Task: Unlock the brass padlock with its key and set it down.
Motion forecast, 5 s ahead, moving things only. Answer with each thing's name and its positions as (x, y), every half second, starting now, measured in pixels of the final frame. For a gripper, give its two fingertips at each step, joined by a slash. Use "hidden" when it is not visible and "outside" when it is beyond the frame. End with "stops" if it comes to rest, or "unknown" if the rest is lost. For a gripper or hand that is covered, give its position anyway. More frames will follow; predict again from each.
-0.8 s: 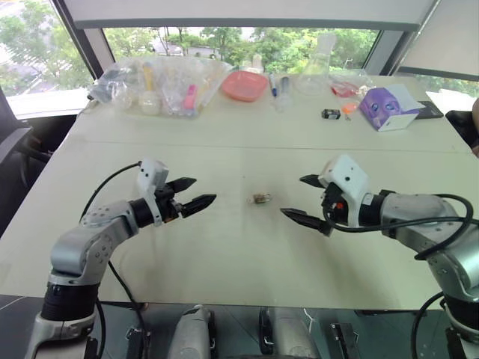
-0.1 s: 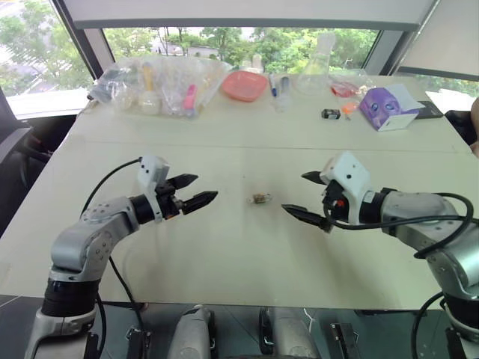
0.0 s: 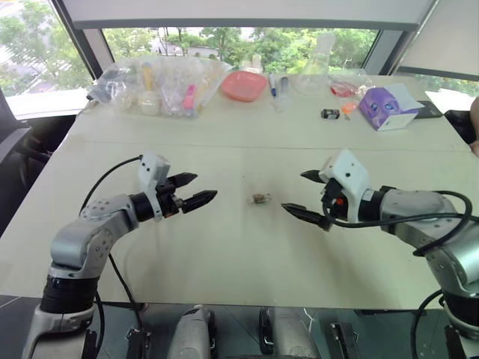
brass padlock: (261, 198) (261, 198) (261, 198) (254, 175) (246, 157) (244, 155) (245, 156) (244, 157) (242, 154) (242, 151) (240, 148)
small silver key: (251, 200) (251, 200) (251, 200) (243, 176) (235, 157) (233, 155) (233, 157) (232, 157) hidden hidden hidden
left gripper: (198, 175)/(218, 191) (197, 185)/(210, 209) (200, 188)/(215, 210) (211, 171)/(226, 186) (224, 155)/(232, 161) (230, 153)/(233, 156) (234, 156)/(235, 158) (230, 153)/(233, 159) (231, 145)/(237, 154) (237, 145)/(241, 150) (236, 142)/(238, 146)
right gripper: (300, 174)/(281, 204) (266, 182)/(256, 211) (258, 189)/(253, 205) (248, 168)/(244, 180) (241, 147)/(236, 163) (239, 145)/(234, 161) (240, 147)/(235, 162) (239, 147)/(234, 163) (237, 144)/(232, 160) (236, 143)/(232, 158) (258, 122)/(241, 146)

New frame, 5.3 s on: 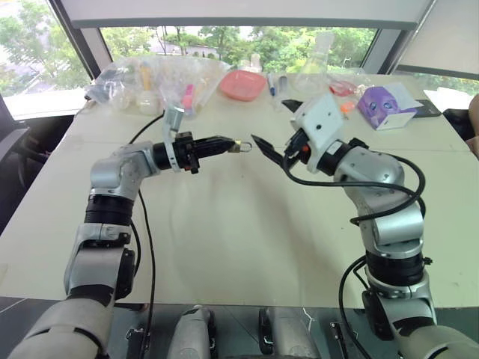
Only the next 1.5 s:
brass padlock: (239, 147) (249, 157) (261, 171) (272, 185)
left gripper: (234, 140)/(236, 143) (248, 150)/(250, 153) (265, 165)/(266, 167) (281, 179)/(283, 181)
right gripper: (281, 102)/(251, 135) (290, 124)/(262, 155) (299, 152)/(274, 181) (308, 180)/(286, 206)

